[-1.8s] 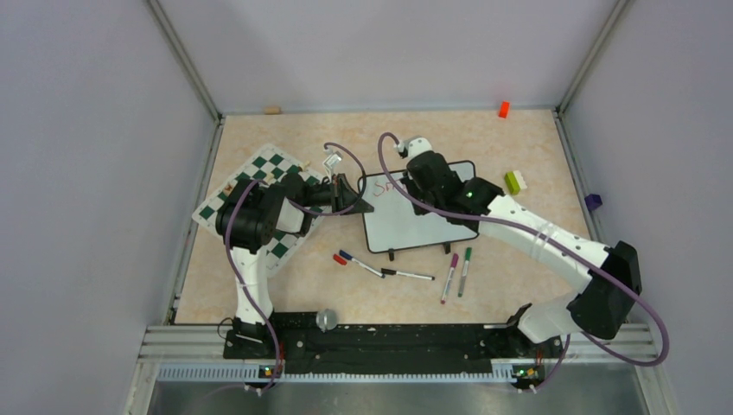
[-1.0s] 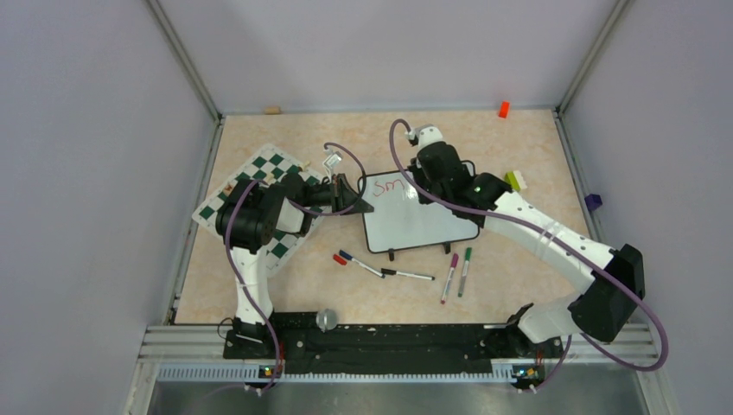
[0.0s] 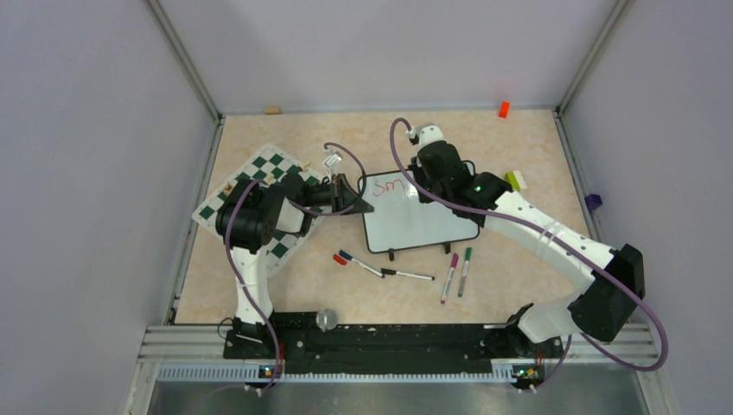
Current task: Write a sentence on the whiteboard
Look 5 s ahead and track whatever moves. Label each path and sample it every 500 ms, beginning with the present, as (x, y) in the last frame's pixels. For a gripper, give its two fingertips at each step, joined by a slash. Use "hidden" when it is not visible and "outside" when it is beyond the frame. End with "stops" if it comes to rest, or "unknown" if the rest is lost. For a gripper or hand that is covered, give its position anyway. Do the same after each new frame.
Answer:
robot's right gripper: (419, 184)/(421, 183) (418, 185)/(421, 184) (419, 184)/(421, 183) (420, 189)/(423, 188) (423, 195)/(425, 194) (424, 195)/(426, 194) (423, 182)/(426, 181) (424, 182)/(427, 181) (427, 189)/(430, 188) (430, 198)/(432, 197) (431, 199)/(433, 198)

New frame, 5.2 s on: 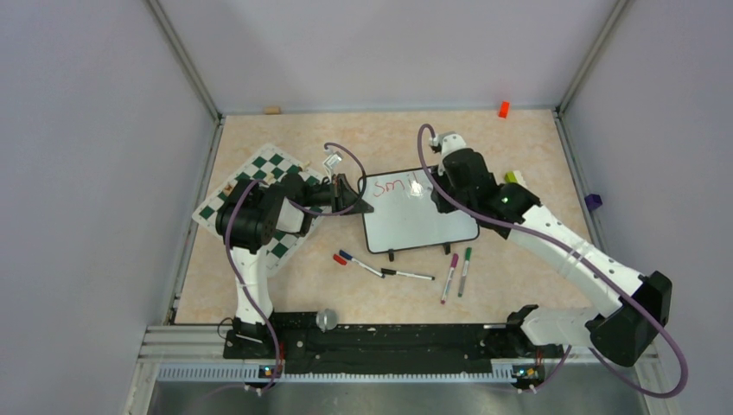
robot's right gripper: (435, 195)/(437, 194) (435, 192)/(438, 191) (433, 193)/(435, 192) (435, 191)/(438, 191) (435, 186)/(438, 185) (432, 186)/(435, 185) (433, 195)/(436, 194) (442, 195)/(444, 194) (443, 184)/(446, 183) (447, 181)/(449, 181) (448, 181)/(451, 180)

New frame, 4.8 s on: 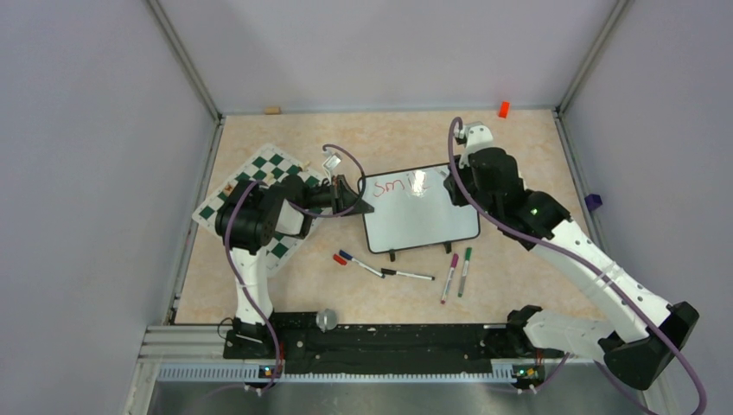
uncapped red marker: (456, 182) (456, 181) (457, 180) (457, 178) (453, 174) (457, 171) (460, 168) (461, 171) (462, 184) (459, 192) (454, 194)
robot's left gripper: (374, 207)/(374, 207) (374, 206)/(374, 207) (369, 208)/(372, 212) (357, 201)/(366, 212) (342, 203)/(351, 215) (321, 195)/(340, 211) (304, 190)/(328, 199) (308, 200)/(330, 205) (327, 207)/(344, 210) (350, 208)/(361, 216) (365, 209)/(368, 210)
robot's right gripper: (447, 181)/(450, 180) (448, 181)/(451, 180) (450, 180)/(452, 179) (452, 175)/(455, 174) (446, 174)/(449, 173) (453, 173)/(456, 172) (455, 167)/(458, 167) (456, 176)/(459, 176) (459, 190)/(462, 189) (456, 193)/(459, 193) (451, 195)/(454, 194)

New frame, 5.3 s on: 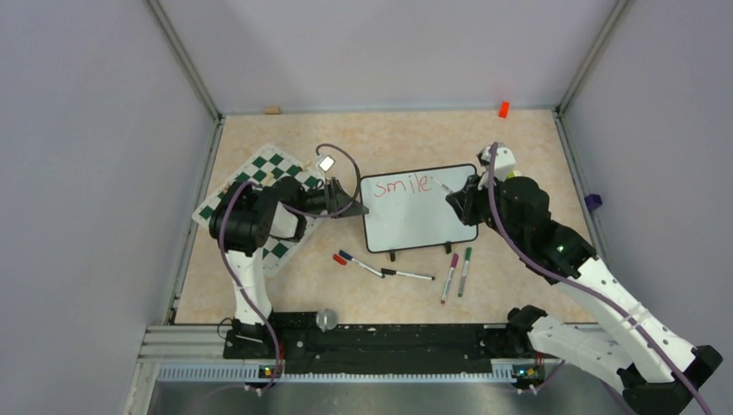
uncapped red marker: (452, 195) (455, 203) (458, 206) (458, 208) (457, 210) (456, 206) (455, 198) (455, 196) (455, 195) (456, 194) (447, 202)
robot's left gripper: (368, 208)/(368, 209) (374, 207)/(380, 216) (376, 218)/(380, 222) stops
robot's right gripper: (450, 195)/(452, 194) (452, 203)/(455, 203) (457, 208)/(459, 207) (458, 209)/(460, 209) (453, 212)/(456, 212) (450, 205)/(453, 204) (450, 199)/(452, 198) stops

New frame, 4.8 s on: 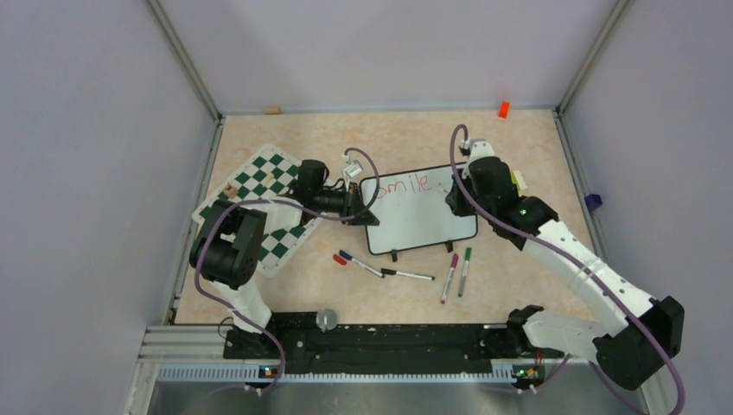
uncapped red marker: (455, 196) (431, 214) hidden hidden hidden hidden hidden hidden hidden hidden hidden
robot's right gripper: (449, 198)/(452, 197) (425, 212)/(428, 211) (404, 225)/(407, 224) (396, 221)/(398, 220) (395, 221)/(398, 219) (395, 222)/(398, 221) (393, 221)/(395, 220) (392, 224)/(394, 223) (398, 229)/(401, 227) (395, 233)/(397, 231) (401, 215)/(404, 214)

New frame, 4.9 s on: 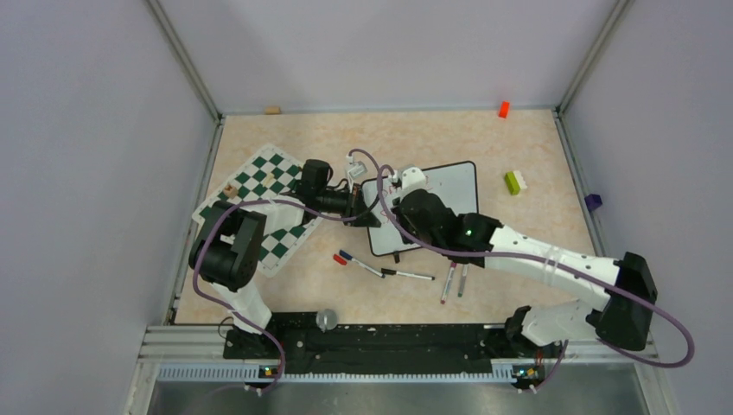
robot's right gripper: (398, 222)/(400, 221) (401, 217)/(404, 216) (400, 220)/(403, 219) (403, 221)/(406, 220) (408, 220)/(411, 219) (409, 216)/(412, 215) (403, 212)/(406, 210) (403, 213)/(405, 212) (409, 228)/(411, 227) (412, 224)/(414, 222) (415, 217)/(418, 216)

